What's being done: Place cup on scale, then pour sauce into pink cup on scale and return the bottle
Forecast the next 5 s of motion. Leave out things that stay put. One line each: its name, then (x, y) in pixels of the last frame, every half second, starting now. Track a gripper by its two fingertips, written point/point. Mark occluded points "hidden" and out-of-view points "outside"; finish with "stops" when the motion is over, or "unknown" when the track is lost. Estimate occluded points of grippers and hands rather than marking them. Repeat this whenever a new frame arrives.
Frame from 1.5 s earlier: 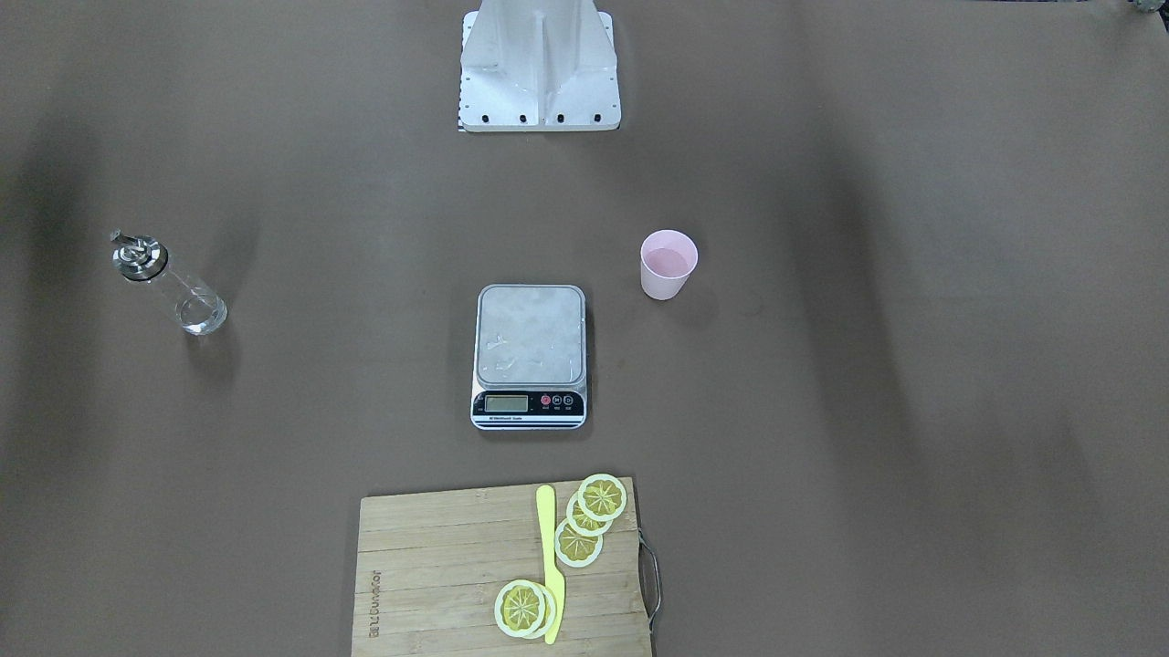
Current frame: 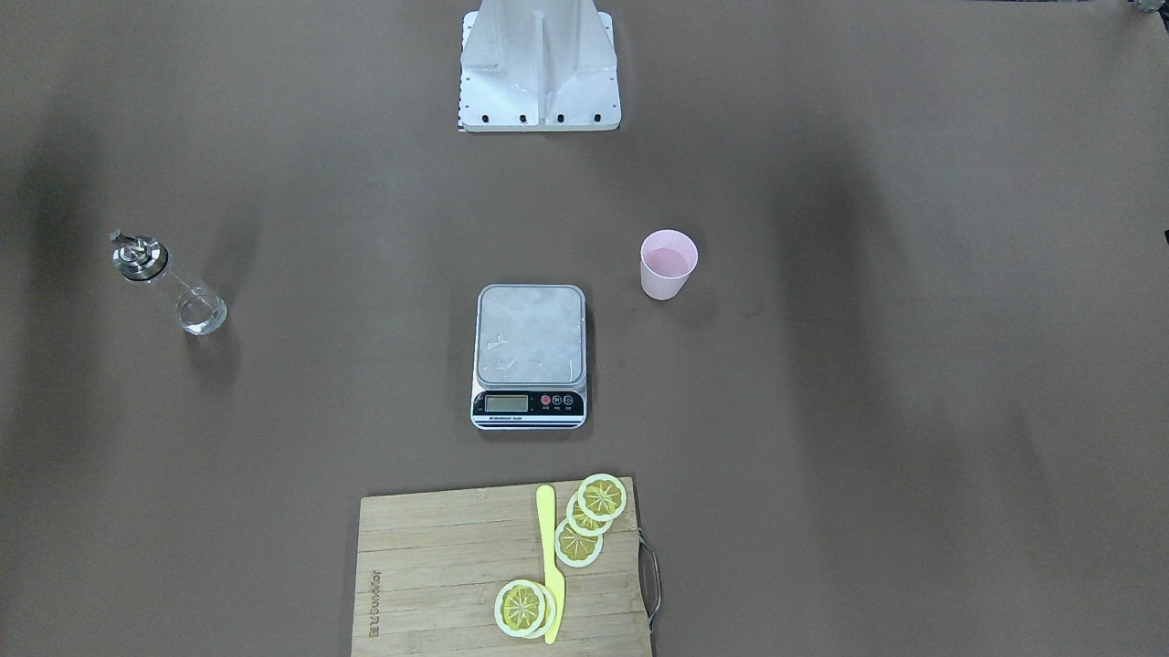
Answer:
pink plastic cup: (667, 265) (667, 265) (667, 265) (667, 265) (652, 264) (622, 261) (591, 260) (536, 292) (525, 312) (529, 318) (535, 323)
robot's left gripper: outside (1011, 253)/(945, 243) (800, 236)/(737, 234) (734, 246)/(678, 246) (715, 249)/(674, 249) (677, 245)/(676, 245) (620, 248)/(618, 248) (565, 278)/(563, 278) (556, 297)/(554, 297) (557, 302)/(555, 302) (582, 305)/(541, 308)
robot's right gripper: outside outside outside outside outside outside (1, 182)/outside (34, 167)/outside (60, 169)/(9, 225) (86, 171)/(42, 224) (95, 172)/(50, 229)

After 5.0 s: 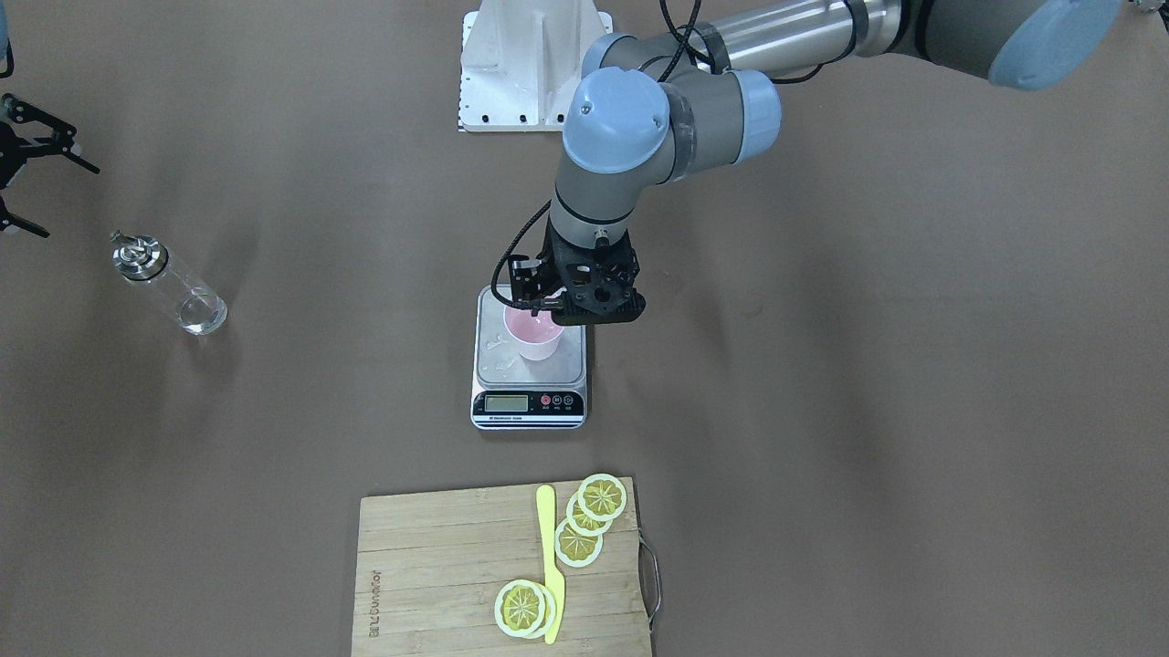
robot's left gripper: (584, 305)/(541, 307) (680, 270)/(605, 272) (818, 258)/(734, 261) (875, 267)/(788, 272) (897, 270)/(809, 278) (903, 274)/(815, 283) (906, 278)/(818, 288) (911, 281)/(822, 289) stops
robot's right gripper: (95, 173)/(49, 230) (91, 202)/(44, 261) (85, 219)/(33, 275) (74, 226)/(18, 280) (103, 228)/(48, 281) (147, 227)/(97, 280) (174, 245)/(125, 296) (179, 260)/(130, 311) (199, 260)/(152, 310) (201, 268)/(152, 318) (202, 273)/(153, 324)

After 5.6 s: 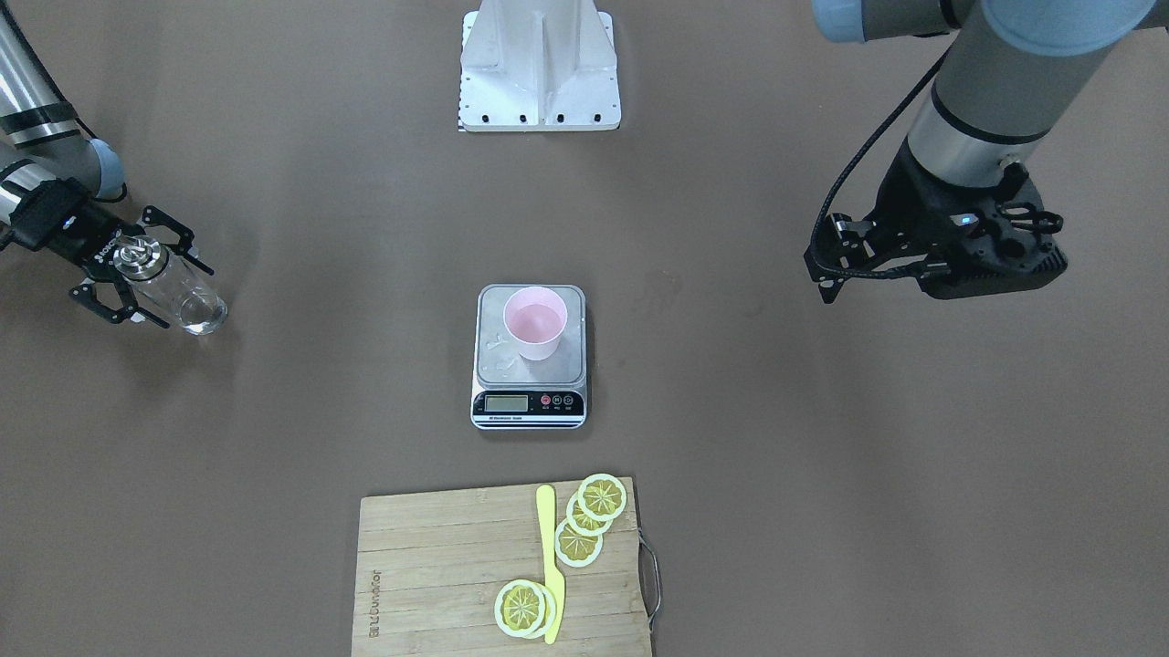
clear glass bottle with metal spout: (172, 287) (174, 285) (201, 293) (240, 307) (279, 320) (325, 285) (371, 246) (401, 233) (414, 248) (426, 261) (425, 266)
robot's left gripper: (915, 286)/(826, 296) (915, 286)/(826, 296) (934, 291)/(843, 299) (1032, 311)/(936, 312) (1122, 341)/(1023, 337) outside/(1105, 370) outside/(1131, 369) stops
robot's right gripper: (212, 278)/(170, 326) (212, 275)/(174, 321) (215, 292)/(181, 330) (257, 336)/(219, 374) (316, 329)/(274, 366) (356, 276)/(316, 309) (382, 236)/(347, 265) (417, 240)/(384, 269) (436, 254)/(402, 281) (437, 263)/(402, 290) (425, 270)/(391, 294)

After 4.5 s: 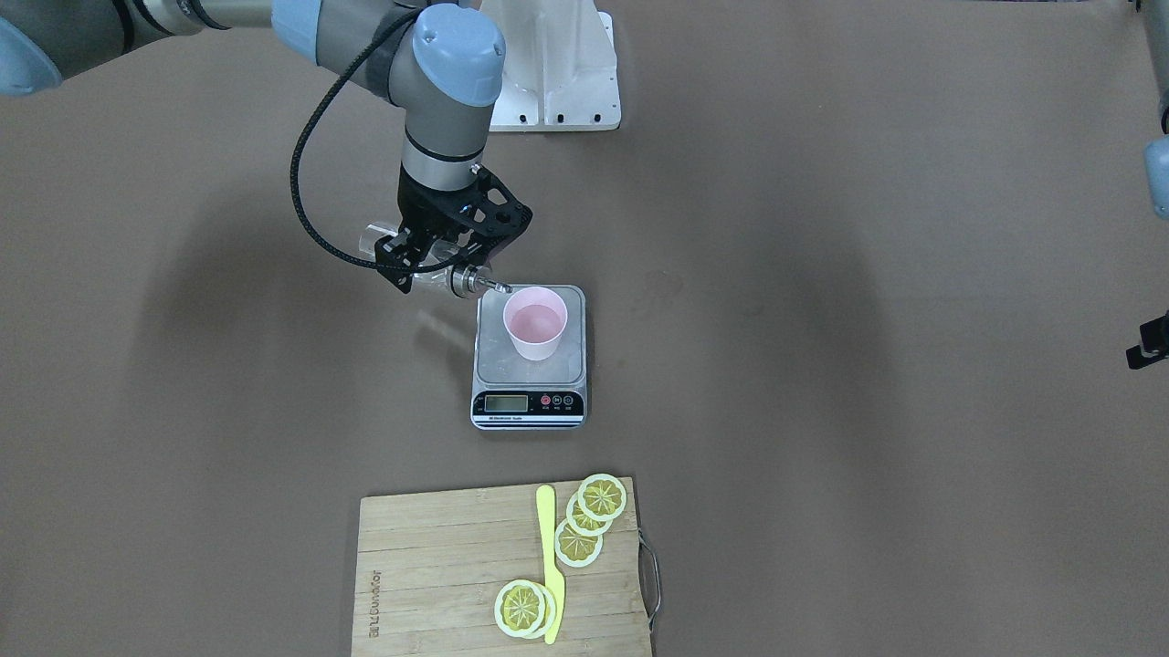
clear glass bottle with metal spout: (426, 261) (425, 266) (424, 271) (424, 275) (422, 272) (420, 268) (416, 264) (410, 261) (405, 257) stops
robot's right gripper: (438, 263)/(404, 289) (425, 270)/(391, 294) (426, 275)/(396, 301) (423, 275)/(398, 304) (415, 271)/(393, 301) (417, 266)/(398, 297) (410, 262)/(394, 295) (405, 259)/(390, 292) (393, 256)/(382, 291) stops

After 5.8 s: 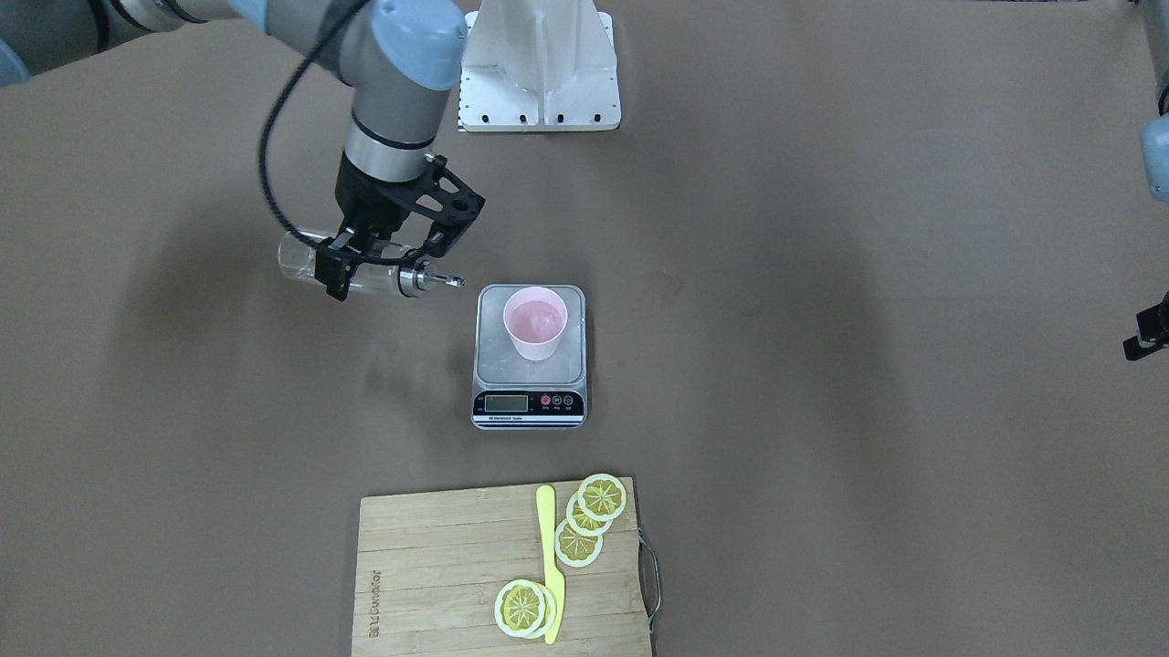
clear glass bottle with metal spout: (356, 265) (248, 271) (140, 276) (84, 292) (37, 310) (14, 320) (11, 319) (13, 311) (16, 304) (21, 300) (27, 298)
robot's right gripper: (365, 267)/(335, 297) (281, 282)/(241, 317) (178, 282)/(131, 318) (117, 269)/(65, 305) (76, 310)/(23, 345) (46, 314)/outside (33, 309)/outside (41, 303)/outside (44, 303)/outside (54, 303)/(10, 337) (56, 304)/(12, 337)

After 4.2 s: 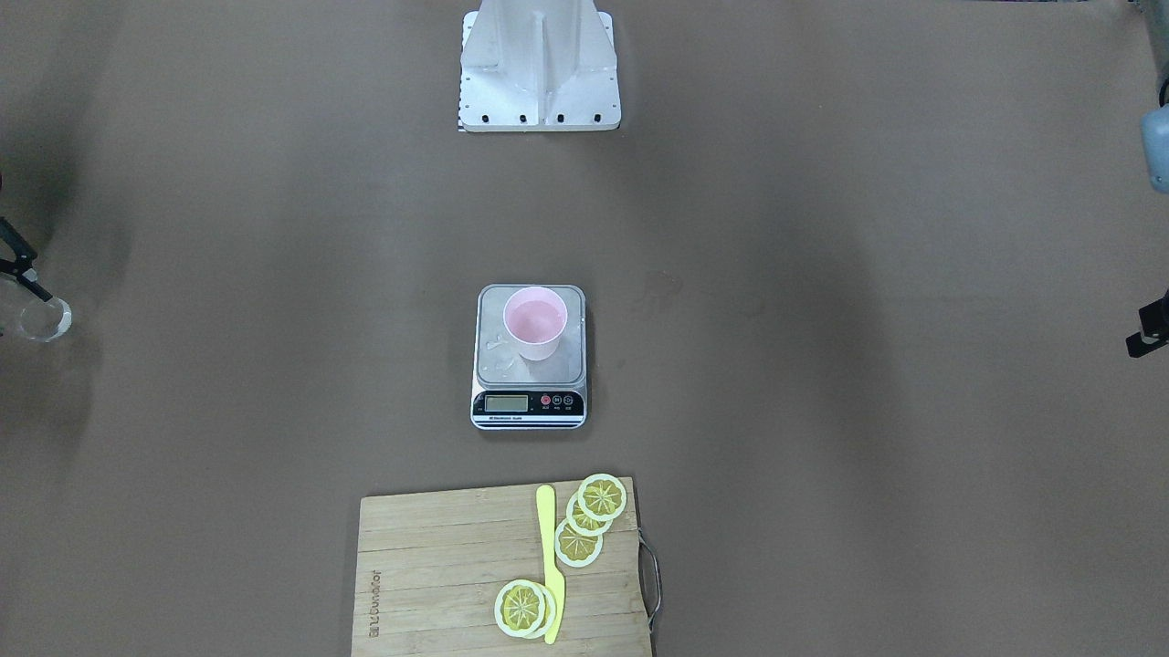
robot's left gripper: outside/(1132, 351) outside/(1133, 351) outside/(1133, 351) outside/(1132, 350) outside/(1132, 350) outside/(1133, 350) outside/(1134, 347) outside/(1139, 336) outside outside outside
robot's right gripper: (47, 303)/(1, 337) (56, 303)/(12, 337) (58, 297)/(5, 338) (57, 271)/outside (23, 227)/outside outside outside outside outside outside outside

